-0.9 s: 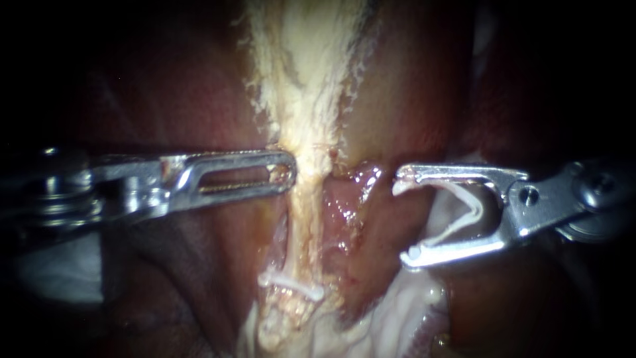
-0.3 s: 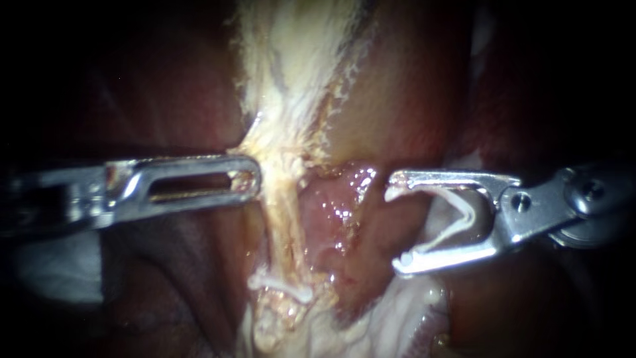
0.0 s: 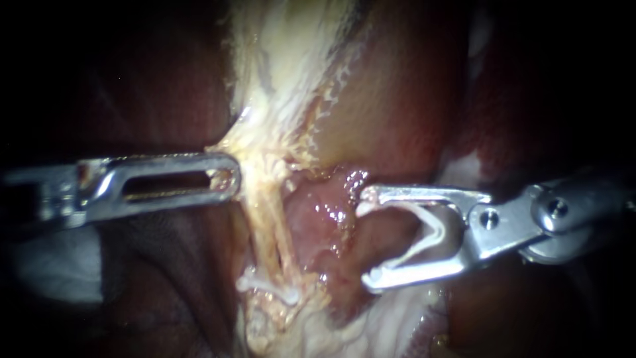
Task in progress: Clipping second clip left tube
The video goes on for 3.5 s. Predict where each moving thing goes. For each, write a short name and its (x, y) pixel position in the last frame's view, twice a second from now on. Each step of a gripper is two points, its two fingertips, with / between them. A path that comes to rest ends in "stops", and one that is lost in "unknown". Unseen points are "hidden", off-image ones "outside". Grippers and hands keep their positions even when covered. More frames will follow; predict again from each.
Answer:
white polymer surgical clip: (405, 235) (329, 271) (301, 273) (296, 279) (291, 284) (277, 283) (264, 287) (258, 286)
white polymer surgical clip: (269, 288) (268, 288) (258, 289) stops
right gripper: (362, 196)/(366, 284) (291, 237)/(295, 312) (268, 242)/(272, 314) (265, 247)/(267, 320) (262, 252)/(262, 327) (250, 253)/(247, 325) (239, 258)/(234, 327) (234, 268)/(226, 307)

